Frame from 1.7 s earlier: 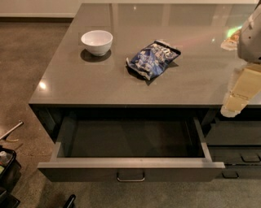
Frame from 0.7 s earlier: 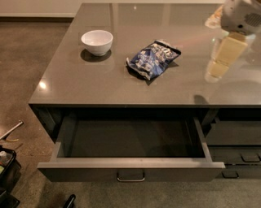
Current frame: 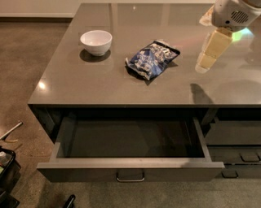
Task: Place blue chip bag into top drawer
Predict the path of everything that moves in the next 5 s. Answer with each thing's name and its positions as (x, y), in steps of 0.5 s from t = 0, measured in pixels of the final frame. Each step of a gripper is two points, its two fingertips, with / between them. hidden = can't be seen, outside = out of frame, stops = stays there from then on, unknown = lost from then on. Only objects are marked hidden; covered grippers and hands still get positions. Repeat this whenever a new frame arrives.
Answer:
robot gripper: (201, 70)/(202, 22) (191, 69)/(195, 26) (180, 67)/(188, 31) (170, 67)/(179, 36) (161, 67)/(169, 40) (158, 72)/(165, 46) (157, 76)/(163, 50) (156, 76)/(161, 54) (156, 71)/(159, 58) (156, 67)/(158, 60) (156, 66)/(157, 61)

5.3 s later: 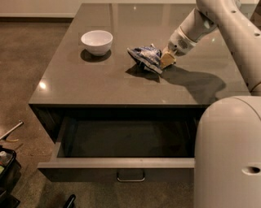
blue chip bag: (150, 59) (151, 57) (158, 55) (184, 62) (195, 81) (190, 87) (189, 107) (181, 128) (164, 134) (150, 132) (144, 133)
robot gripper: (156, 66)/(157, 61) (157, 64)/(159, 59) (166, 61)/(167, 56) (192, 71)/(193, 65) (203, 89)/(204, 83) (199, 96)/(200, 90) (199, 117)/(200, 110) (188, 139)/(189, 132) (170, 144)/(170, 138) (155, 142)/(156, 136) (148, 141)/(148, 136)

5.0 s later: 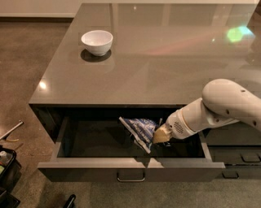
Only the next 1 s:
blue chip bag: (144, 133) (147, 136) (148, 138)
robot gripper: (148, 141)/(148, 136) (150, 145)/(150, 140) (151, 147)/(151, 142)

